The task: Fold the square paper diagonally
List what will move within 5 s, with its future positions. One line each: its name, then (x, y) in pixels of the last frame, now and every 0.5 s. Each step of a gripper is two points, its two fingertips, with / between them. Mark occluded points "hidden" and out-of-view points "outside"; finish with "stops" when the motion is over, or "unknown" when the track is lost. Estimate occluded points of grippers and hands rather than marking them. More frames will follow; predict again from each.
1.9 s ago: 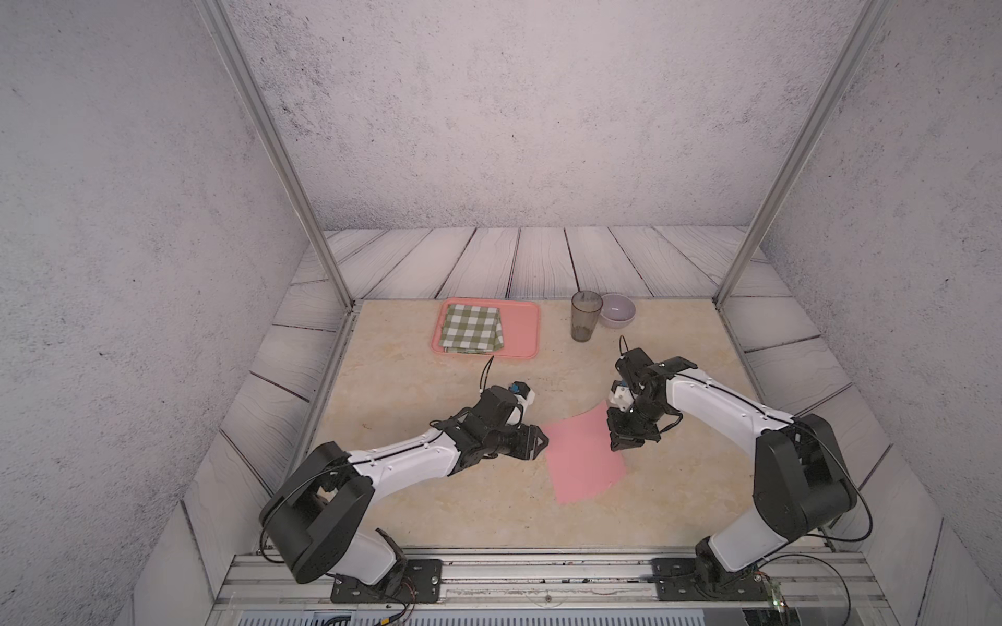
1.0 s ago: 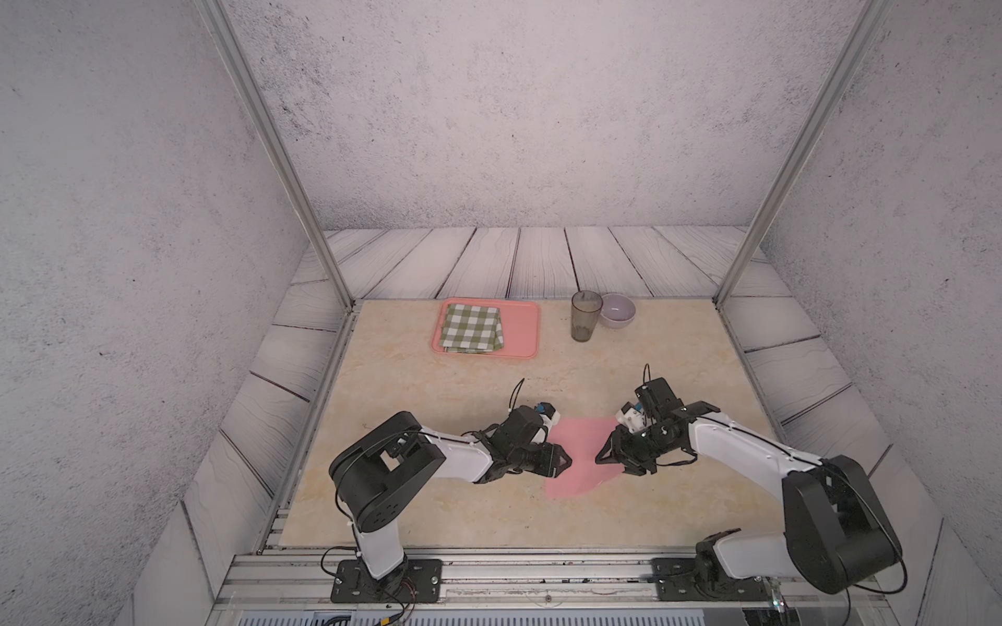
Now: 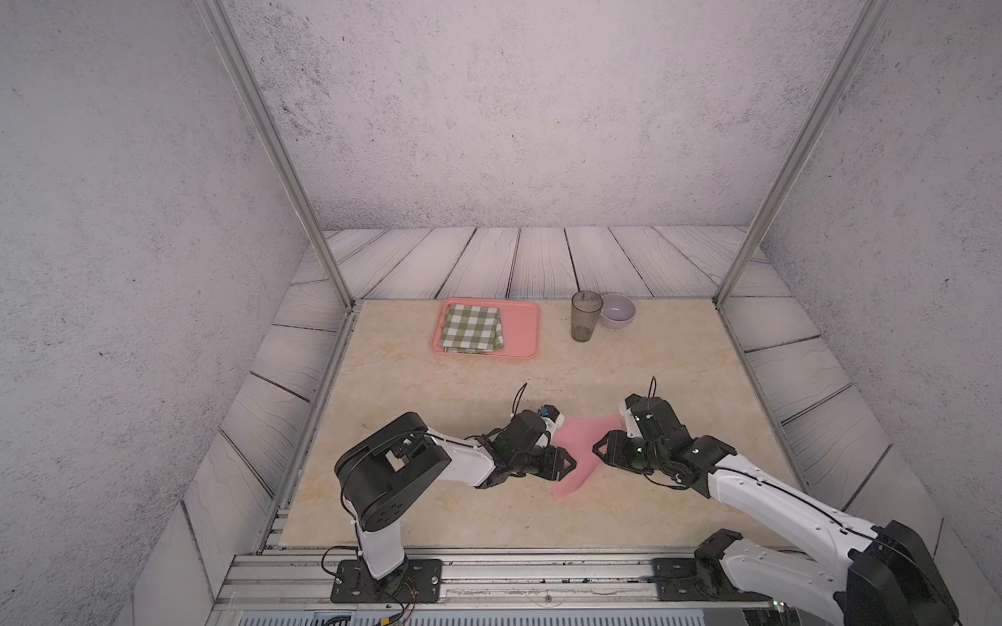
pink square paper: (582, 451) (584, 454) (582, 452) (573, 457) (564, 462) (562, 460) (570, 460) stops
robot's left gripper: (562, 461)/(575, 465) (563, 462)/(576, 466) (565, 465)/(578, 470) (565, 472)/(580, 479) (564, 468)/(581, 480) (517, 457)/(539, 467) (500, 450)/(518, 452) (519, 463)/(533, 464) (534, 458)/(545, 459) stops
robot's right gripper: (594, 449)/(607, 453) (608, 441)/(623, 446) (592, 440)/(604, 445) (586, 434)/(596, 438) (590, 434)/(593, 435) (596, 434)/(597, 434) (604, 429)/(605, 429) (598, 434)/(598, 434) (585, 433)/(585, 433) (566, 449)/(566, 449) (558, 448)/(560, 449)

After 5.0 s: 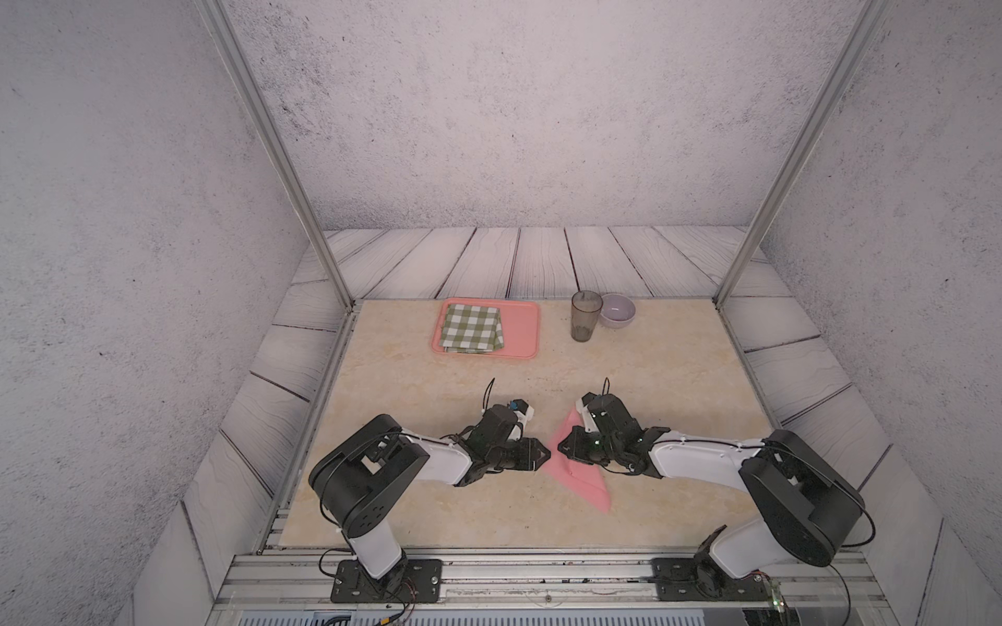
robot's left gripper: (538, 455)/(549, 455) (536, 458)/(550, 460) (530, 471)/(546, 475) (539, 472)/(557, 473) (540, 468)/(557, 465) (550, 467)/(565, 462) (553, 463)/(566, 458) (559, 459)/(572, 455) (565, 461)/(575, 458) (571, 460)/(576, 458) (574, 460)/(575, 460)

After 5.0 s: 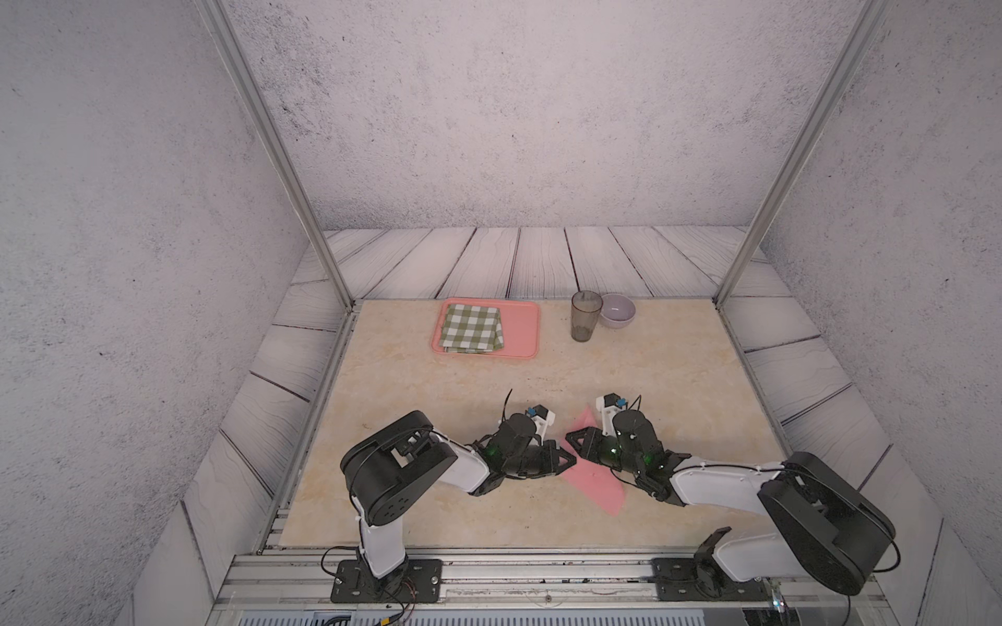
pink square paper: (592, 465) (592, 465) (585, 453) (582, 447) (579, 446) (578, 442) (578, 441) (578, 441) (582, 448) (585, 447) (587, 441)
robot's left gripper: (574, 460)/(575, 460) (573, 460)/(574, 460) (568, 443)/(569, 443) (563, 441)/(564, 441) (560, 440)/(561, 440) (556, 442)/(557, 441) (554, 442)/(555, 442) (552, 450)/(552, 450) (552, 449)/(553, 449) (557, 442)/(558, 442) (562, 440)/(563, 439)
robot's right gripper: (567, 436)/(572, 438) (591, 437)/(598, 439) (613, 467)/(627, 470) (610, 476)/(629, 481) (607, 481)/(627, 487) (620, 481)/(633, 484) (623, 482)/(637, 485) (621, 481)/(644, 486) (615, 465)/(637, 467) (577, 438)/(596, 439) (583, 434)/(602, 435)

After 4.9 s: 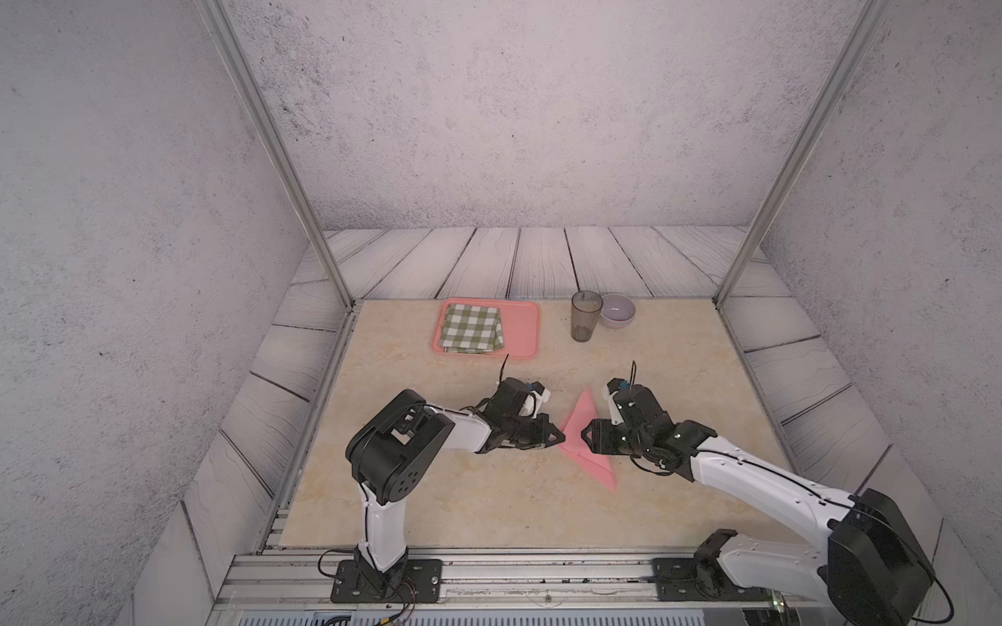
robot's left gripper: (563, 438)/(564, 437) (561, 442)/(561, 441) (559, 432)/(560, 431) (557, 436)/(558, 436) (547, 429)/(564, 426) (564, 418)/(565, 418) (574, 433)/(575, 433) (583, 398)/(584, 398) (578, 408)/(579, 408) (578, 402)/(578, 402) (578, 399)/(579, 399)
robot's right gripper: (583, 434)/(602, 434) (580, 434)/(598, 435) (581, 434)/(597, 435) (581, 440)/(596, 440) (579, 439)/(592, 439) (576, 435)/(588, 436) (575, 433)/(584, 434) (573, 435)/(581, 436) (573, 436)/(580, 436) (574, 441)/(581, 442) (580, 459)/(587, 461)

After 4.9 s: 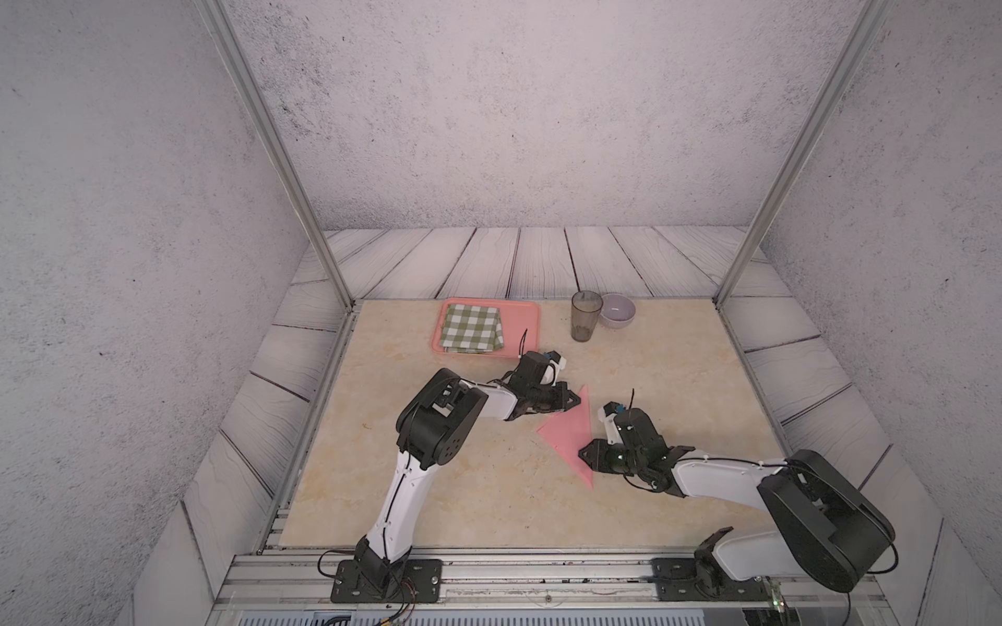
pink square paper: (571, 434) (573, 439) (575, 443) (575, 443) (575, 443) (575, 443) (567, 443) (557, 440) (552, 437) stops
robot's left gripper: (578, 400)/(578, 400) (577, 397)/(578, 397) (569, 383)/(574, 382) (587, 413)/(589, 412) (591, 418)/(594, 416) (593, 411)/(595, 411) (564, 399)/(568, 398) (557, 452)/(557, 452) (563, 457)/(564, 457) (568, 461)/(569, 461) (566, 465)/(566, 465)

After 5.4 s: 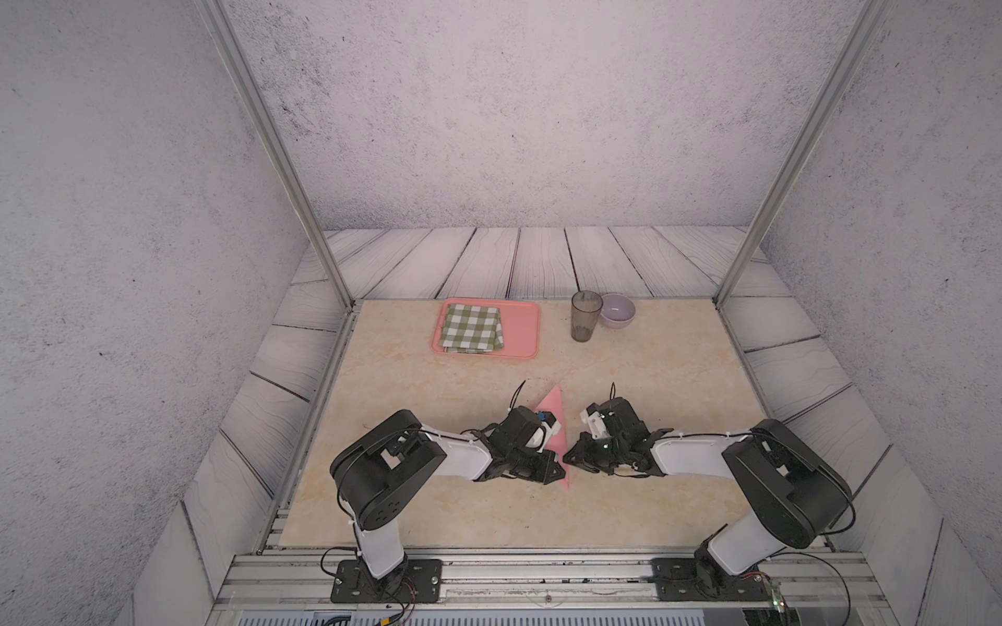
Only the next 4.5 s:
robot's left gripper: (563, 474)/(564, 474) (568, 470)/(569, 470) (575, 474)/(576, 474) (580, 475)/(580, 476) (581, 484)/(582, 484) (581, 493)/(581, 493) (585, 495)/(585, 495) (592, 504)/(593, 505) (574, 485)/(575, 486) (557, 450)/(558, 450)
robot's right gripper: (565, 459)/(566, 460) (565, 459)/(566, 459) (564, 456)/(566, 457) (563, 450)/(565, 451) (571, 431)/(574, 432) (552, 421)/(555, 422) (537, 422)/(541, 423) (529, 411)/(532, 412) (535, 407)/(537, 408) (540, 407)/(541, 408)

